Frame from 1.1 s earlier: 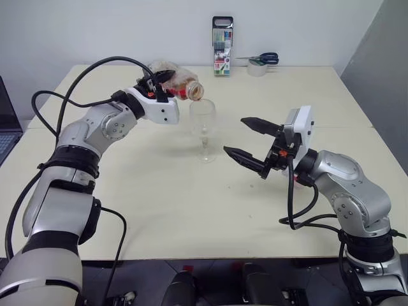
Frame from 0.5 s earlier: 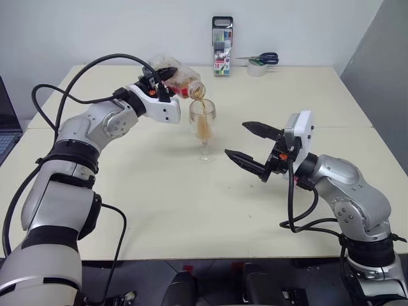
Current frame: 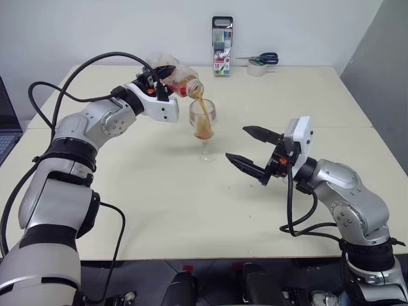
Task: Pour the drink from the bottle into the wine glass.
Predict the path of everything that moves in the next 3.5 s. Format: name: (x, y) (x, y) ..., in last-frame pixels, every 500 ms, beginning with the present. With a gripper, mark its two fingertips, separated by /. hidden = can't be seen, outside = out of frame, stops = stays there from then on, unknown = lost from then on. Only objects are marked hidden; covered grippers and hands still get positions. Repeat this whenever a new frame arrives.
clear plastic drink bottle: (175, 75) (175, 72) (175, 72) (174, 76) (173, 80) (152, 95) (132, 123) (126, 130)
left gripper: (176, 66)/(172, 91) (176, 62)/(172, 88) (177, 63)/(173, 89) (175, 67)/(172, 92) (173, 71)/(171, 95) (142, 96)/(159, 103) (119, 123)/(140, 126) (113, 130)/(138, 134)
right gripper: (242, 128)/(225, 154) (242, 127)/(224, 153) (241, 127)/(224, 153) (240, 127)/(222, 153) (239, 127)/(221, 153) (225, 131)/(210, 160) (205, 135)/(191, 166) (200, 135)/(186, 166)

